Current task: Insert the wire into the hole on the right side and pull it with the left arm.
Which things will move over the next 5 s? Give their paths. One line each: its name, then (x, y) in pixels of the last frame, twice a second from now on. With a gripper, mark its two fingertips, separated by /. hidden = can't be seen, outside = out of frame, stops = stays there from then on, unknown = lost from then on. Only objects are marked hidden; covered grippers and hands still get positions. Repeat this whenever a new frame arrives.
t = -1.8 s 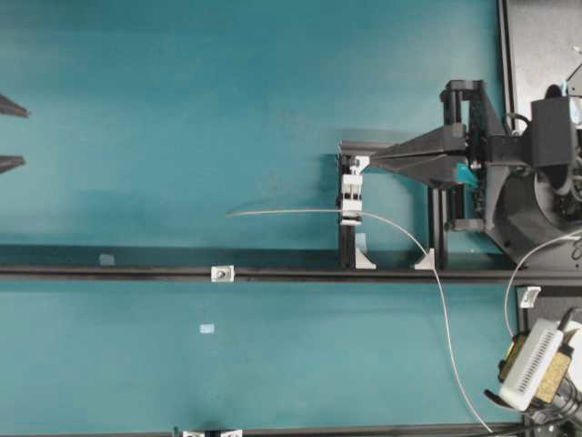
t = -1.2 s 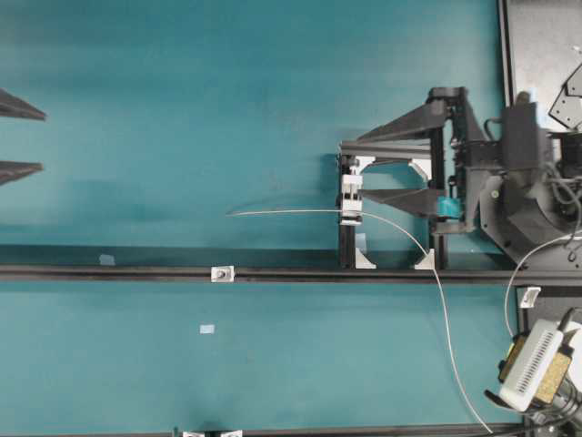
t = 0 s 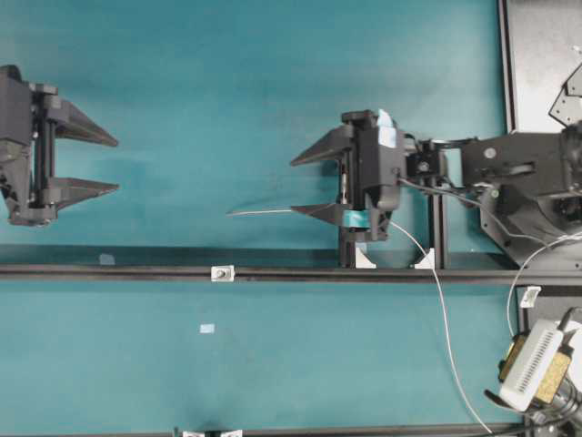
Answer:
thin white wire: (416, 242) (416, 242) (416, 242) (416, 242) (416, 242) (416, 242) (415, 241) (395, 249) (386, 256) (393, 263) (398, 273)
robot's left gripper: (117, 135)/(118, 199) (132, 142)/(133, 205) (145, 146)/(146, 208) (147, 147)/(148, 209) (147, 147)/(148, 209) (147, 148)/(148, 209) (147, 147)/(148, 209) (149, 144)/(150, 206) (155, 138)/(156, 203) (160, 168)/(157, 232) (149, 193)/(138, 258)
robot's right gripper: (297, 212)/(299, 161) (281, 221)/(282, 171) (273, 223)/(275, 175) (267, 222)/(271, 175) (262, 221)/(267, 176) (264, 198)/(264, 197) (265, 198)/(265, 197) (264, 190)/(264, 188) (274, 185)/(274, 183) (282, 201)/(282, 199) (299, 225)/(299, 223)

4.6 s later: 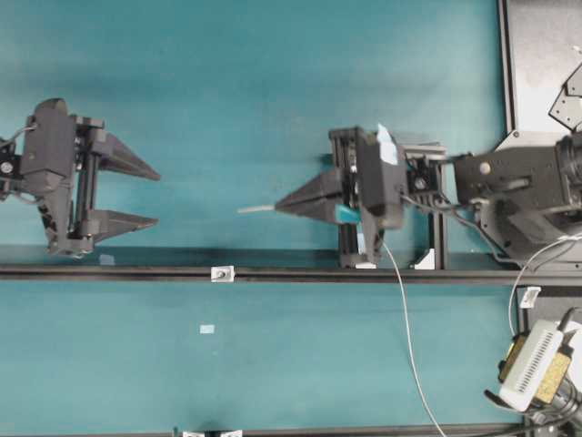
thin white wire: (395, 265) (399, 274) (396, 286) (389, 293) (384, 297) (383, 298) (381, 300) (380, 300) (374, 298) (366, 302) (351, 300)
robot's left gripper: (158, 169)/(154, 233) (151, 201)/(140, 266) (171, 215)/(159, 278) (193, 241)/(178, 304) (207, 248)/(193, 310) stops
robot's right gripper: (284, 210)/(284, 208) (299, 229)/(299, 228) (293, 261)/(293, 260) (289, 273)/(289, 272) (288, 274)/(288, 273) (287, 277)/(287, 276) (285, 277)/(285, 276) (283, 278)/(283, 277) (279, 275)/(279, 274) (273, 279)/(273, 277) (261, 271)/(261, 269)

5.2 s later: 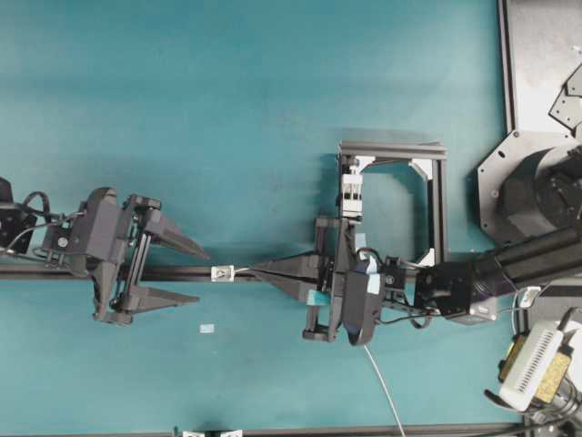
thin white wire: (345, 300) (337, 301) (332, 303) (331, 303) (331, 303) (330, 303) (330, 303) (330, 303) (323, 306) (300, 308) (284, 303)
robot's left gripper: (208, 249)/(194, 311) (208, 249)/(193, 311) (207, 249)/(193, 311) (212, 250)/(198, 312) (215, 256)/(203, 310) (210, 274)/(210, 274) (210, 274)/(210, 274) (210, 274)/(210, 274) (207, 274)/(207, 274) (180, 267)/(180, 267) (140, 257)/(140, 257)
robot's right gripper: (258, 269)/(259, 268) (251, 270)/(251, 269) (247, 271)/(248, 270) (245, 272)/(245, 271) (244, 272)/(244, 271) (244, 272)/(244, 271) (244, 272)/(244, 271) (247, 274)/(247, 268) (247, 301)/(253, 250) stops

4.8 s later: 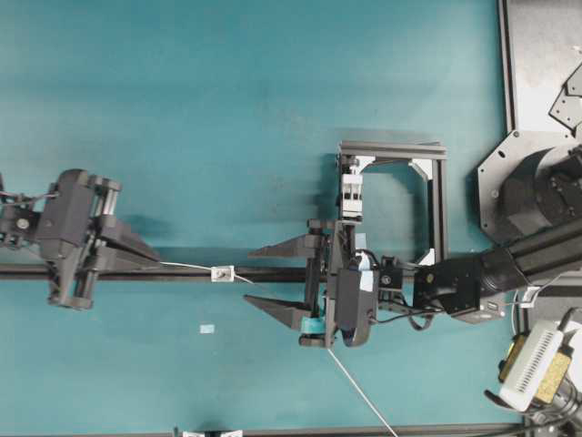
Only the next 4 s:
thin white wire: (287, 306) (278, 299) (272, 295) (273, 297) stops
robot's left gripper: (158, 262)/(158, 262) (114, 254)/(114, 254) (91, 248)/(91, 248) (98, 244)/(94, 258) (104, 221)/(88, 278) (109, 198)/(97, 256) (96, 185)/(85, 244) (96, 178)/(86, 237) unknown
robot's right gripper: (249, 303)/(255, 252) (249, 303)/(255, 252) (249, 303)/(255, 252) (249, 304)/(255, 252) (249, 303)/(255, 252) (262, 283)/(269, 230) (262, 265)/(272, 214) (282, 243)/(293, 194) unknown

